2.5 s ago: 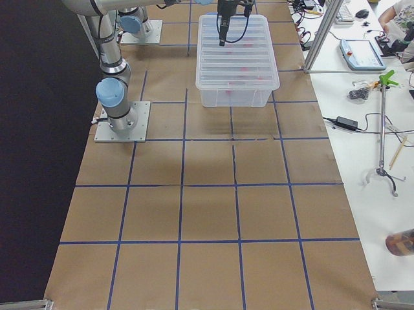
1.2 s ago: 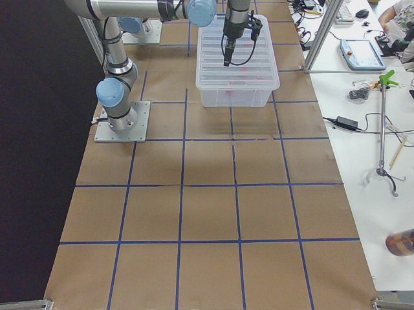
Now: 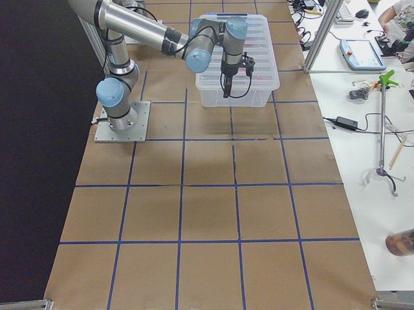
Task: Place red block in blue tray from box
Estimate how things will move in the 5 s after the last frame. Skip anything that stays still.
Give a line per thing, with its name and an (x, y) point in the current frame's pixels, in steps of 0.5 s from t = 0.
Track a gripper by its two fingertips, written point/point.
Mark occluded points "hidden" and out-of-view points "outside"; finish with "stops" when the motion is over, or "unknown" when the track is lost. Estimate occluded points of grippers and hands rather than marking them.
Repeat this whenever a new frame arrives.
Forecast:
clear plastic box lid: (236, 51) (237, 57) (237, 63) (238, 69) (238, 74) (238, 80) (237, 84) stops
robot's left gripper: outside outside outside outside (231, 6)/(216, 7) (236, 27)/(222, 27) (238, 44)/(224, 43) (238, 47)/(224, 46) (236, 50)/(224, 48) (234, 50)/(226, 49) (233, 39)/(228, 39)
robot's right gripper: (226, 82)/(225, 96) (227, 89)/(227, 103) (229, 99)/(230, 114) (228, 109)/(229, 124) (227, 119)/(228, 135) (226, 126)/(226, 142) (227, 122)/(227, 138) (232, 99)/(230, 114) (234, 58)/(231, 72) (227, 35)/(225, 47) (225, 35)/(225, 47)

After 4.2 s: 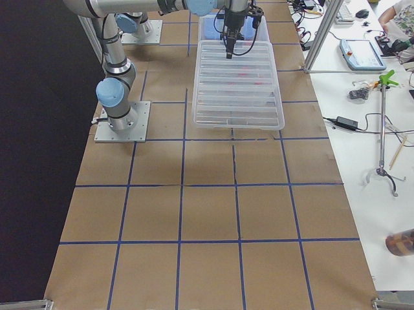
robot's left gripper: (235, 50)/(224, 49) (233, 48)/(228, 47) (232, 28)/(226, 28) (230, 5)/(225, 5) (228, 4)/(222, 4) (228, 19)/(224, 19) (229, 24)/(224, 24) (234, 18)/(221, 18) outside outside outside
robot's right gripper: (232, 45)/(229, 58) (226, 34)/(224, 46) (226, 35)/(225, 47) (226, 34)/(225, 46) (226, 34)/(225, 46) (229, 37)/(227, 50) (233, 61)/(232, 76) (232, 101)/(232, 118) (231, 134)/(232, 152) (227, 139)/(226, 157) (226, 136)/(224, 153)

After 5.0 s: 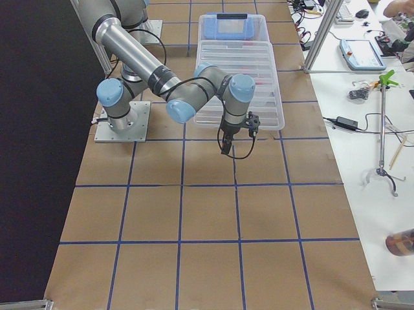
clear plastic box lid: (237, 83) (237, 80) (237, 76) (237, 71) (237, 66) (237, 59) (237, 53) stops
robot's right gripper: (226, 136)/(224, 153) (228, 130)/(225, 146) (226, 122)/(223, 139) (227, 116)/(224, 131) (228, 110)/(226, 126) (229, 103)/(227, 117) (228, 95)/(225, 109) (228, 91)/(225, 105) (230, 88)/(227, 102) (231, 72)/(228, 86) (225, 42)/(222, 55)

